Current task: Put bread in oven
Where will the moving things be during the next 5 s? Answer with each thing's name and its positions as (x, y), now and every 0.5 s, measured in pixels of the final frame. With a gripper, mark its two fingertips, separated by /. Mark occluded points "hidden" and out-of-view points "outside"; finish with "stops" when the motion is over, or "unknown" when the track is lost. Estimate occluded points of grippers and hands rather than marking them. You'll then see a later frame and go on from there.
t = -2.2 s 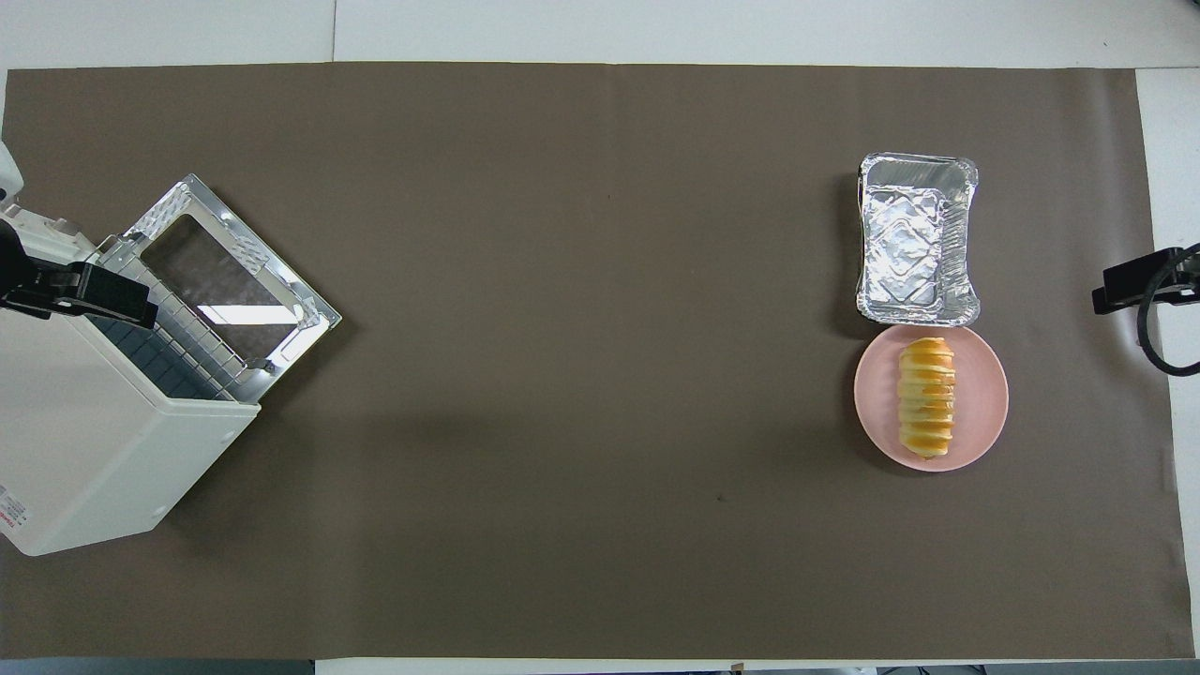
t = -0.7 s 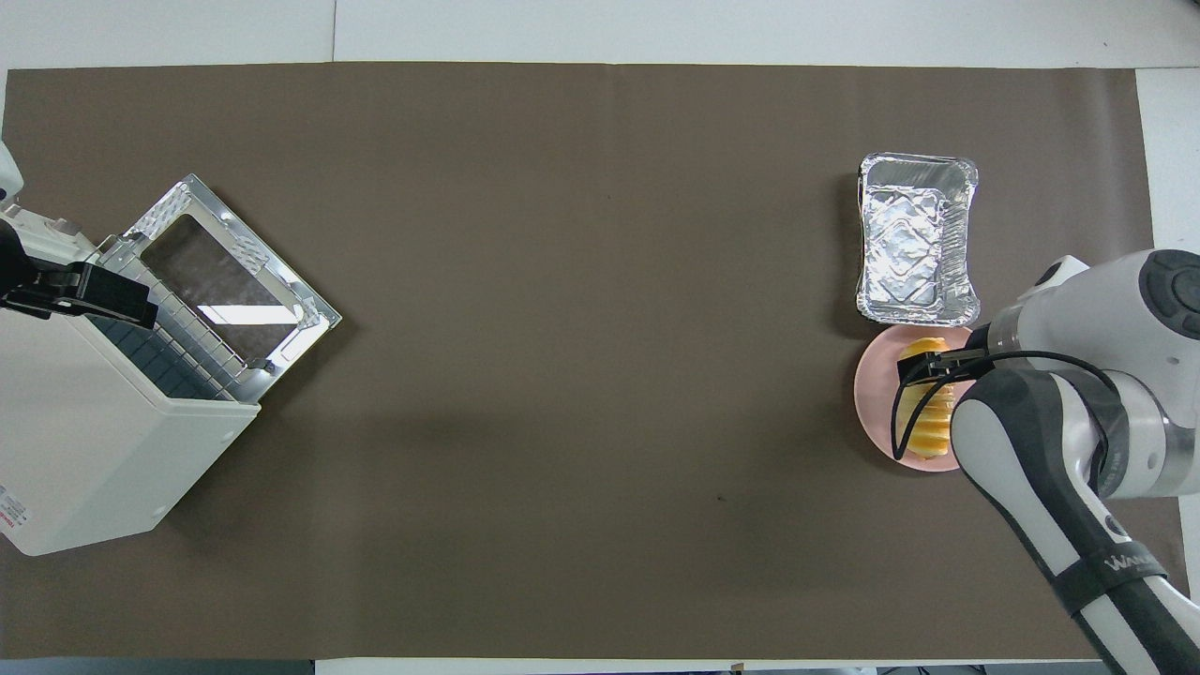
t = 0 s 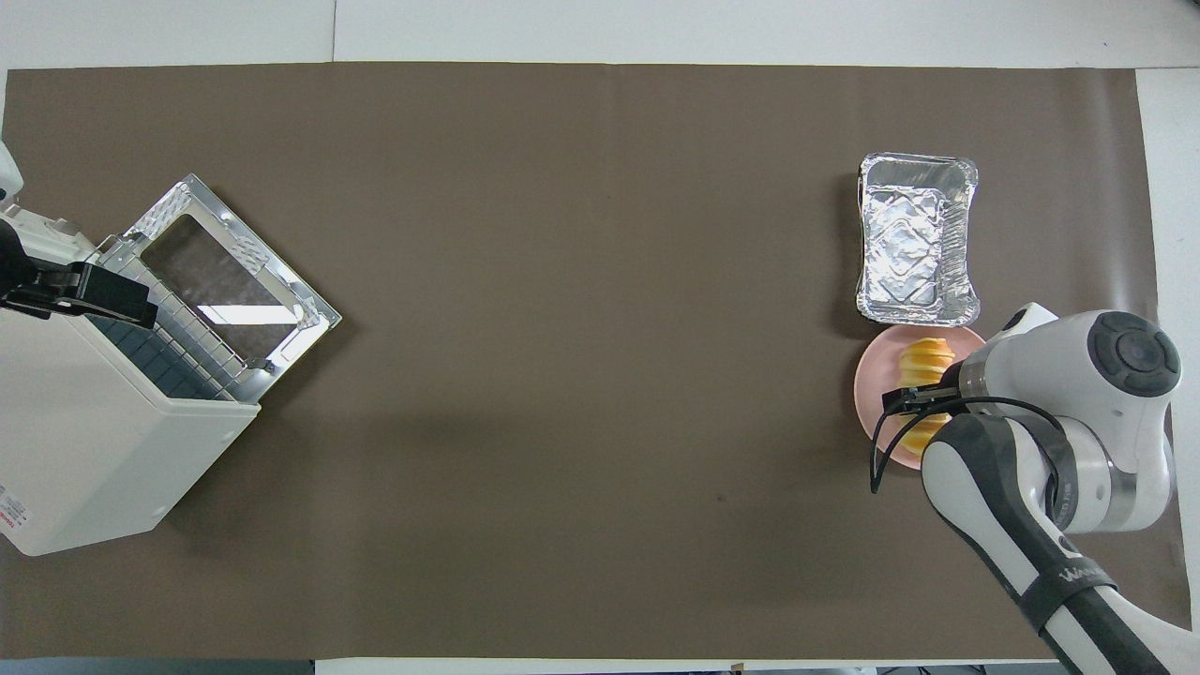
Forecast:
yellow ridged bread: (924, 398) (921, 399) (930, 399) (962, 337) (965, 263) (947, 232) (924, 245) (913, 255) stops
robot's right gripper: (945, 399)/(888, 403) (918, 401)/(910, 401) (928, 402)/(920, 402) (967, 350)/(960, 350) (972, 256)/(966, 256) (946, 232)/(939, 232) (929, 246)/(918, 246) (941, 250)/(900, 253) (1013, 225)/(945, 228) (997, 248)/(936, 251) (974, 266)/(939, 267)

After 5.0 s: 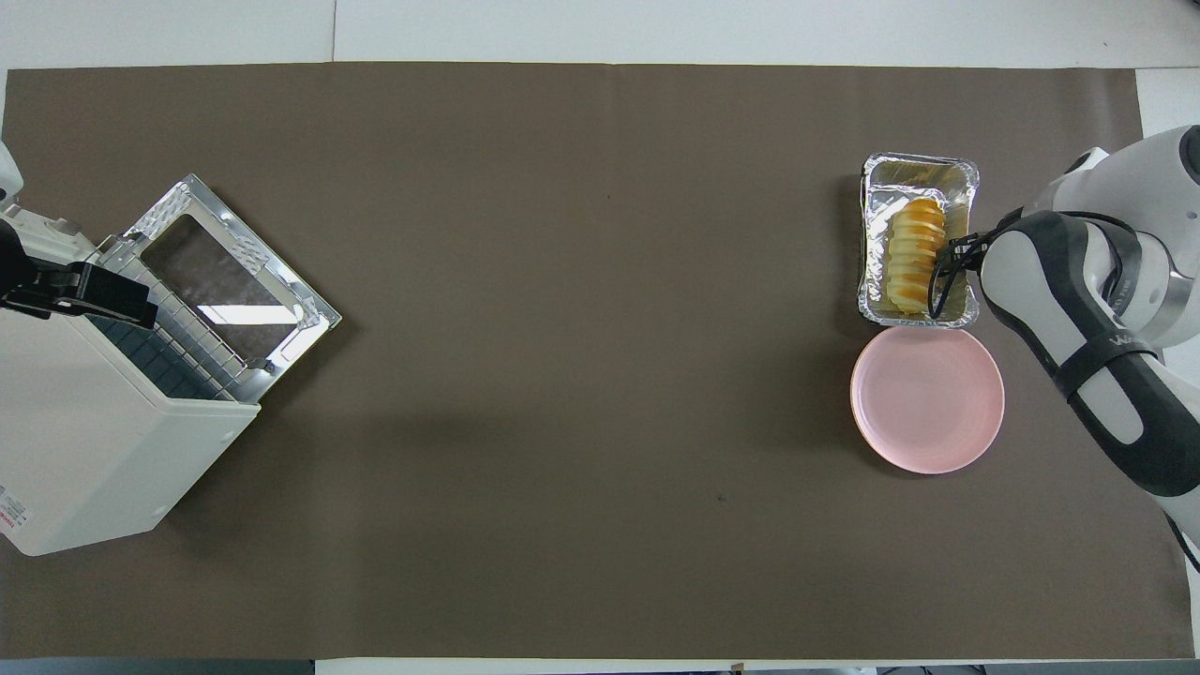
yellow ridged bread: (913, 255) (917, 257) (850, 202) (695, 209) (630, 220) (591, 235) stops
aluminium foil tray: (919, 240) (924, 242) (855, 187) (693, 194) (622, 205) (581, 220) stops
robot's left gripper: (144, 315)/(44, 307) (144, 315)/(44, 307) (144, 315)/(44, 307) (144, 315)/(44, 307) (144, 315)/(44, 307) (144, 315)/(44, 307) (145, 311)/(45, 303) (195, 284)/(94, 279) (454, 251)/(369, 264) (608, 208)/(538, 241) (618, 205)/(552, 238)
robot's right gripper: (976, 265)/(937, 266) (959, 264)/(958, 264) (906, 210)/(904, 210) (738, 220)/(737, 220) (664, 239)/(663, 239) (629, 237)/(624, 238) (667, 233)/(611, 237) (805, 177)/(724, 182) (996, 213)/(905, 211) (1137, 269)/(1039, 263) (1143, 283)/(1048, 274)

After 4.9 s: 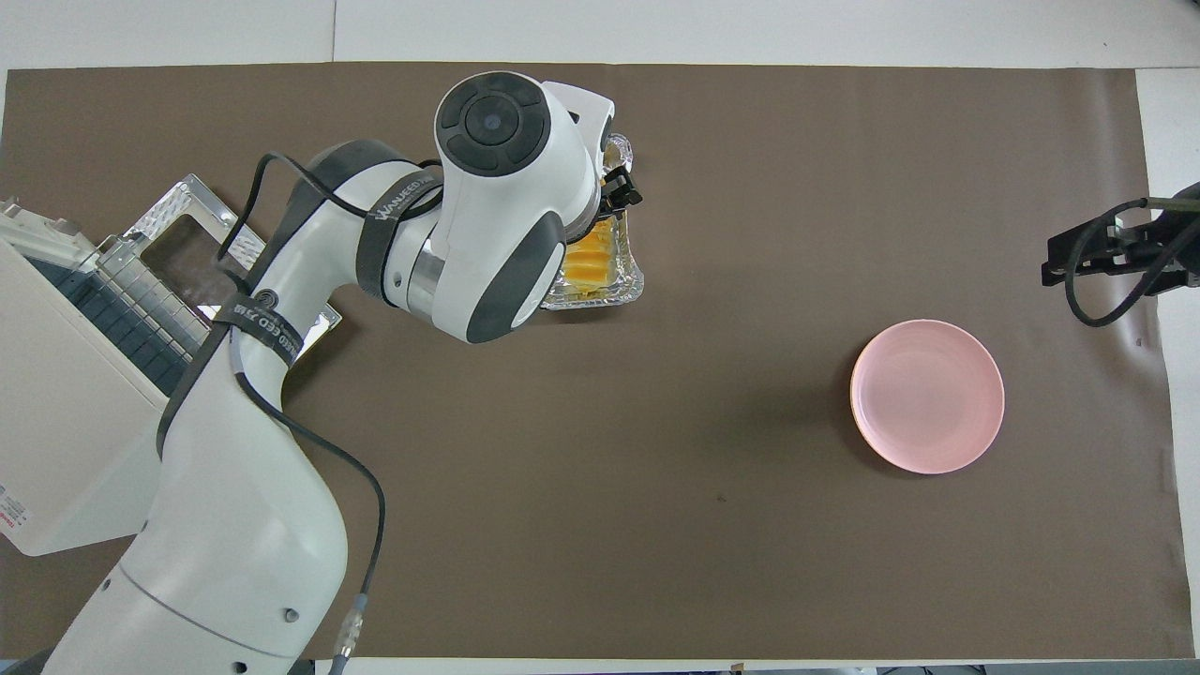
yellow ridged bread: (587, 234) (587, 234) (587, 234) (587, 234) (587, 234) (592, 234) (537, 224) (424, 225) (329, 232) (212, 251) (184, 273)
aluminium foil tray: (578, 221) (578, 221) (578, 221) (578, 221) (578, 221) (583, 221) (525, 211) (407, 215) (312, 227) (186, 253) (157, 276)
robot's left gripper: (611, 209)/(543, 244) (659, 223)/(594, 244) (667, 247)/(601, 260) (672, 257)/(613, 265) (661, 262)/(623, 267) (643, 266)/(639, 267) (596, 251)/(592, 253) (469, 230)/(465, 233) (357, 223)/(353, 227) (259, 226)/(256, 230) (250, 254)/(247, 257)
robot's right gripper: (1141, 283)/(1046, 274) (1151, 272)/(1056, 263) (1152, 270)/(1057, 260) (1179, 272)/(1082, 259) (1176, 272)/(1080, 264) (1162, 271)/(1066, 266) (1152, 273)/(1056, 270) (1154, 274)/(1058, 270) (1167, 274)/(1069, 270) stops

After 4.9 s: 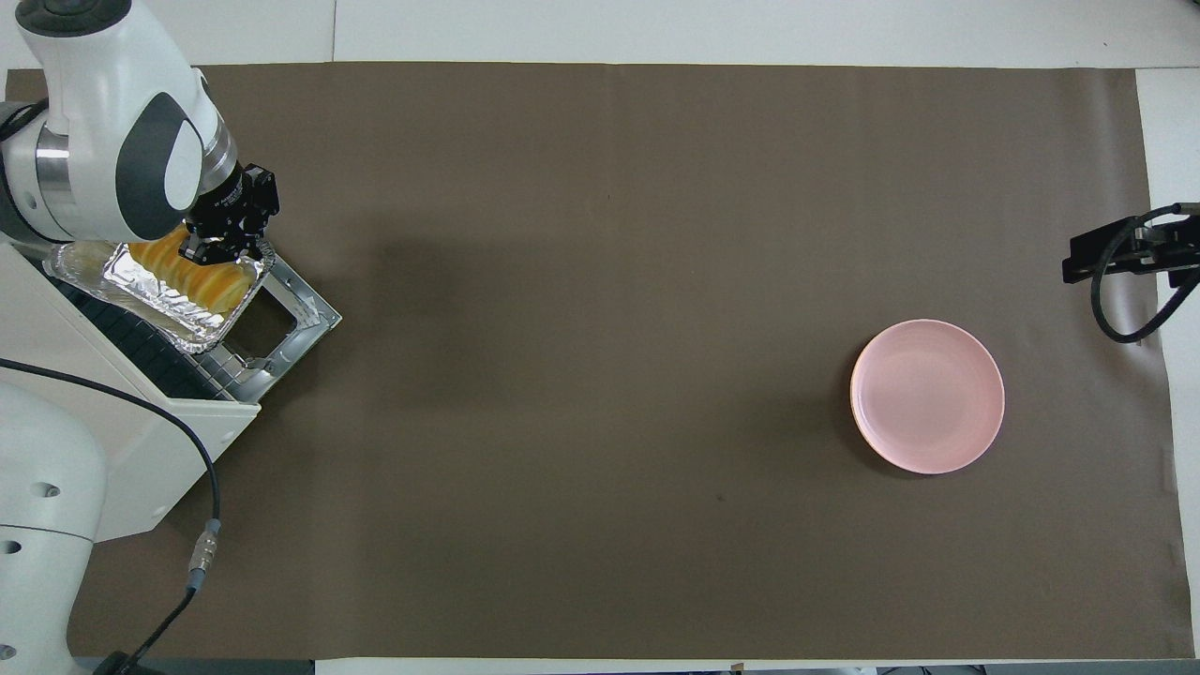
yellow ridged bread: (191, 268) (158, 289) (150, 312) (146, 328) stops
aluminium foil tray: (163, 272) (137, 292) (130, 307) stops
robot's left gripper: (255, 247)/(252, 251) (223, 271)/(220, 275) (211, 304)/(207, 308) (203, 323)/(200, 327) (204, 327)/(200, 330) (220, 296)/(176, 340) (199, 259)/(139, 318) (201, 231)/(133, 286) (159, 279)/(65, 315) (142, 332)/(42, 352) (134, 347)/(35, 360)

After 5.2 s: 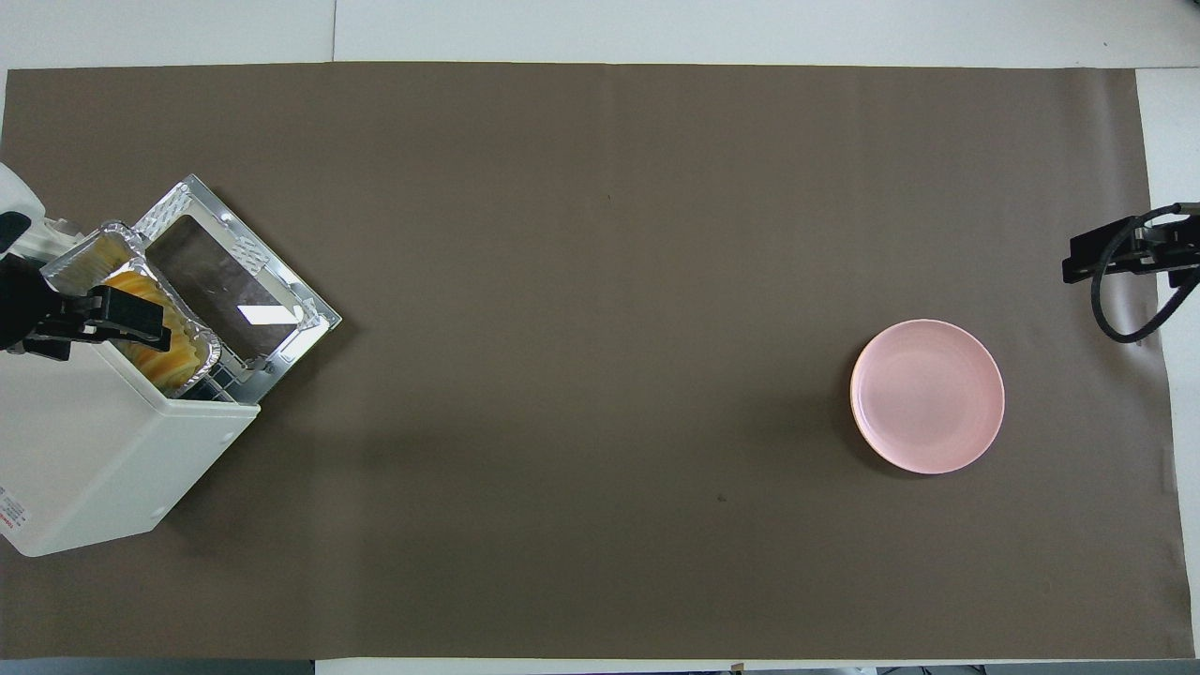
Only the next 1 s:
robot's left gripper: (160, 339)/(63, 348) (168, 332)/(72, 337) (190, 323)/(91, 322)

